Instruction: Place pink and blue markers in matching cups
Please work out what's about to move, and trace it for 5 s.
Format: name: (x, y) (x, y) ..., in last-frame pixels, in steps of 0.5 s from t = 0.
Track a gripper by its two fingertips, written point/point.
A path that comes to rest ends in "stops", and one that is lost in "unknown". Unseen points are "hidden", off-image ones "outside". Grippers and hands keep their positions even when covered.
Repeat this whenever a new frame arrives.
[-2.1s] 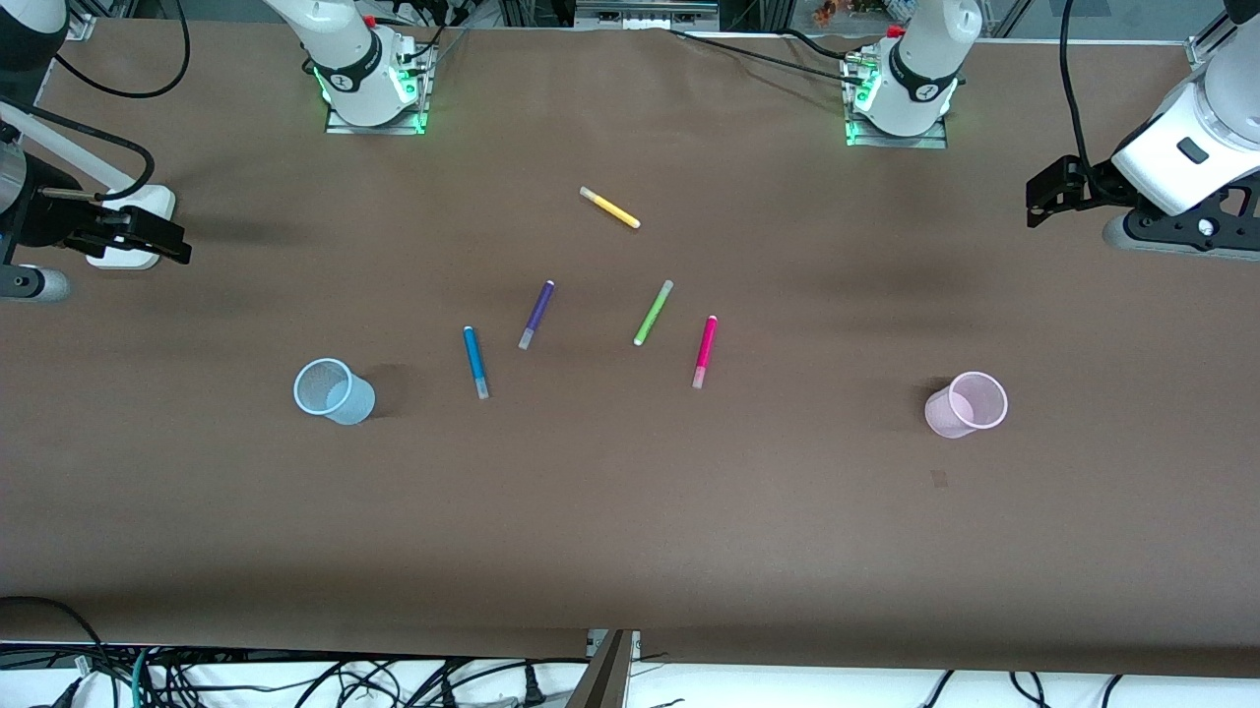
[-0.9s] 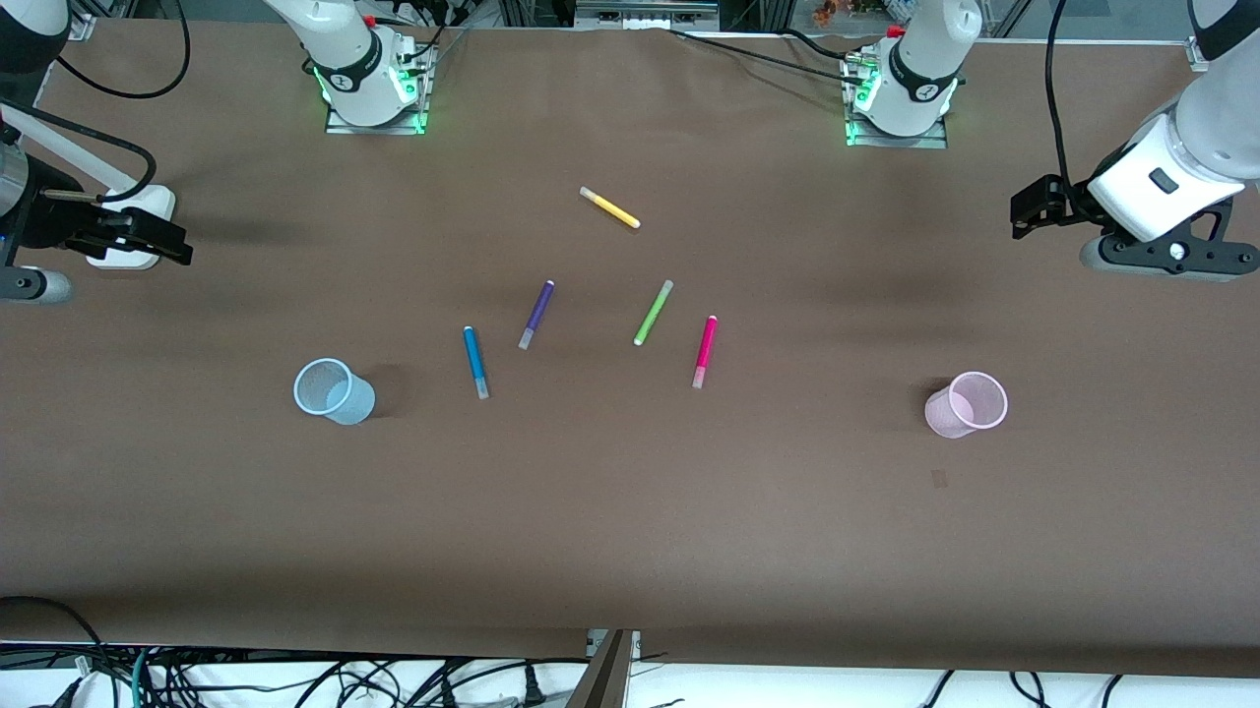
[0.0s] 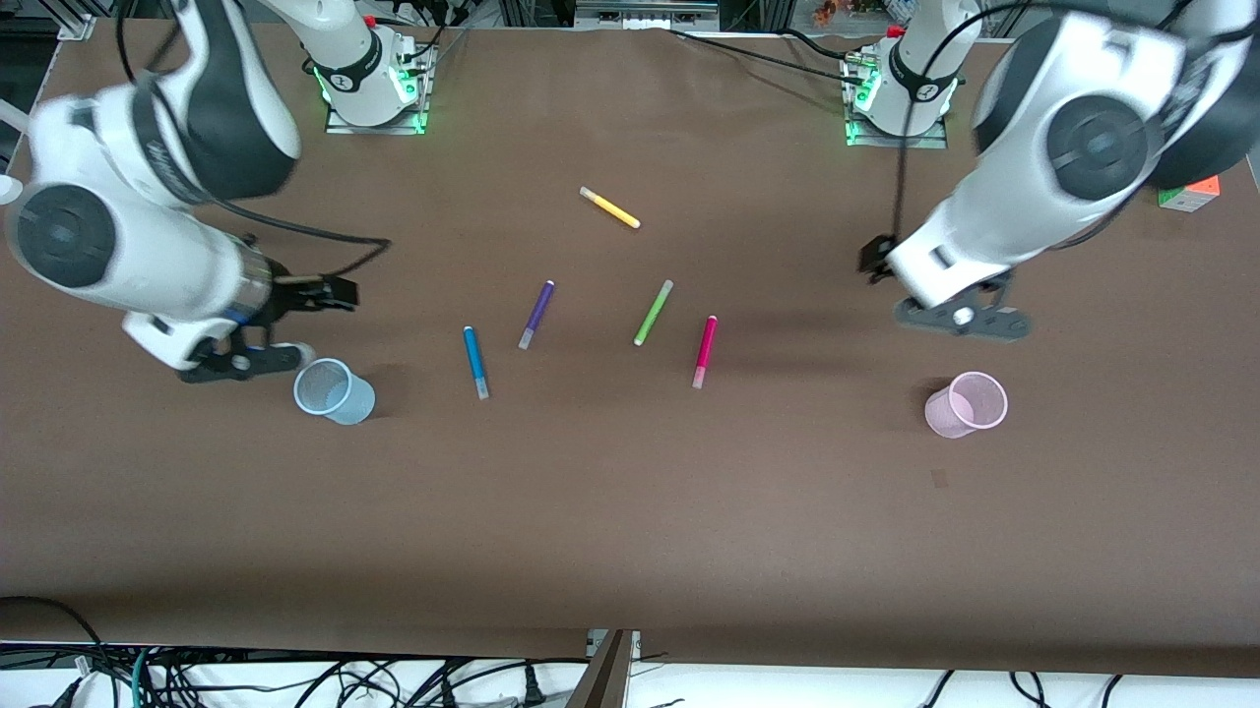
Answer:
blue marker: (475, 362) (475, 362) (475, 362) (475, 362) (475, 362) (475, 362) (474, 364) (465, 378) hidden hidden (347, 408)
pink marker: (705, 350) (705, 350) (705, 350) hidden hidden hidden hidden hidden hidden (815, 380) (929, 405)
robot's left gripper: (871, 277)/(941, 288) (760, 352)/(817, 364) (714, 372)/(765, 385) (685, 355)/(735, 368) (688, 349)/(735, 362) (689, 349)/(723, 359) (691, 350)/(717, 358) (699, 354)/(708, 356) (716, 363)/(726, 366) (806, 367)/(817, 370) (940, 400)/(950, 408)
robot's right gripper: (281, 315)/(350, 307) (368, 372)/(428, 360) (421, 402)/(475, 388) (444, 408)/(494, 394) (447, 400)/(497, 386) (460, 395)/(498, 384) (474, 393)/(484, 389) (468, 411)/(477, 406) (436, 421)/(445, 414) (398, 420)/(406, 411) (357, 421)/(362, 410)

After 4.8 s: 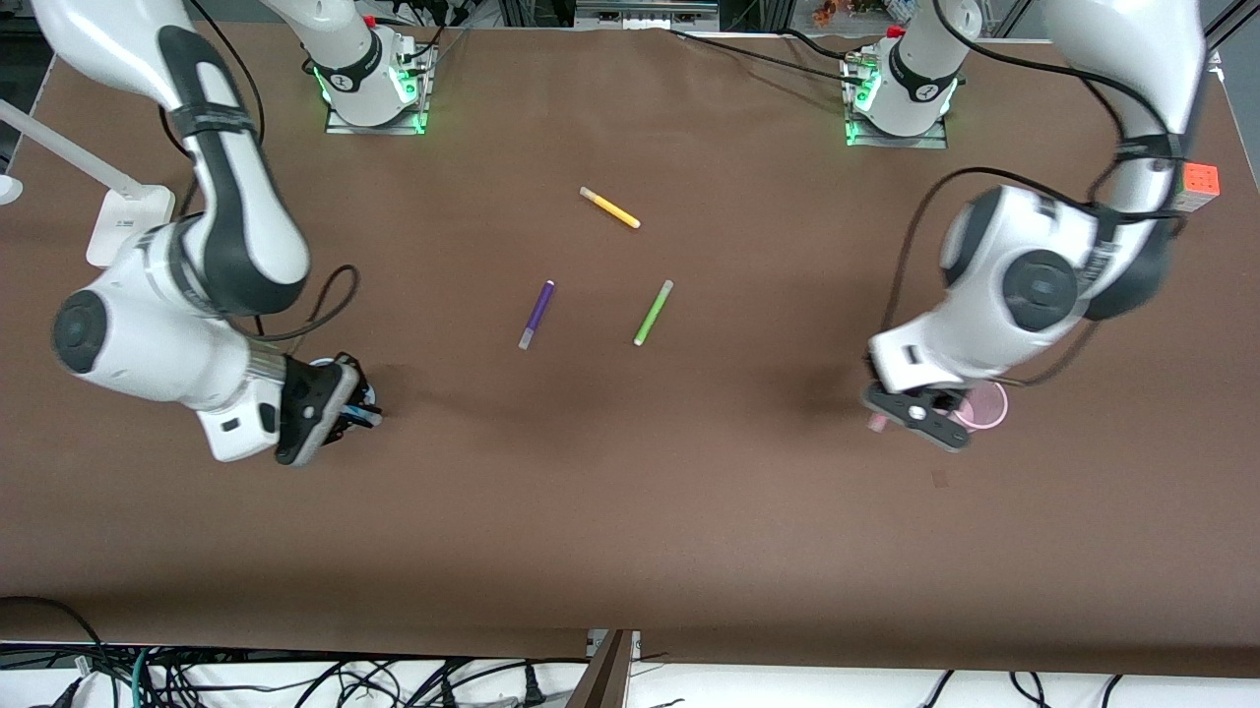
blue marker: (354, 411) (338, 404) (332, 396) stops
pink marker: (894, 403) (971, 407) (975, 408) (979, 409) (976, 409) (971, 407) stops
robot's left gripper: (880, 389)/(891, 394) (960, 401)/(967, 411) (968, 409)/(971, 420) (961, 410)/(964, 421) (963, 405)/(965, 416) (962, 404)/(965, 415) (971, 387)/(984, 434) (1004, 353)/(1036, 415) (1011, 269)/(1079, 303) (982, 235)/(1059, 246) (973, 233)/(1050, 245)
robot's right gripper: (369, 423)/(375, 412) (358, 417)/(362, 406) (350, 404)/(353, 394) (346, 395)/(348, 384) (339, 396)/(342, 376) (310, 418)/(333, 366) (278, 410)/(320, 377) (248, 382)/(303, 370) (194, 334)/(259, 325) (147, 312)/(220, 303) (81, 251)/(166, 245)

